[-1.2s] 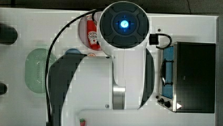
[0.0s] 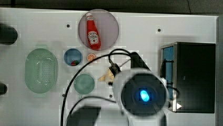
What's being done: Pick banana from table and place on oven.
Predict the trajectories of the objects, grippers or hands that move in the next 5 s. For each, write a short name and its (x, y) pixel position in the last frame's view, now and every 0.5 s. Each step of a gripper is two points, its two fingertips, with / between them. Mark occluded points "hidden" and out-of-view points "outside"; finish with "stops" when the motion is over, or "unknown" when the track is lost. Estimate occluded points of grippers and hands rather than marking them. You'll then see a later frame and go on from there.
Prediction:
peeled yellow toy banana: (109, 76) (109, 76) (109, 76) (109, 76) (110, 74) (108, 70) (113, 69) (145, 68) (176, 67) (196, 73) (198, 77)
gripper: (131, 92)/(117, 73) (121, 85)/(109, 70) (119, 82)/(109, 70) (112, 87)/(103, 77) (109, 82)/(105, 77) (108, 75)/(105, 71) (109, 74)/(104, 69) (136, 71)/(130, 63) (181, 78)/(175, 70) (204, 84)/(197, 79) (209, 91)/(199, 85)

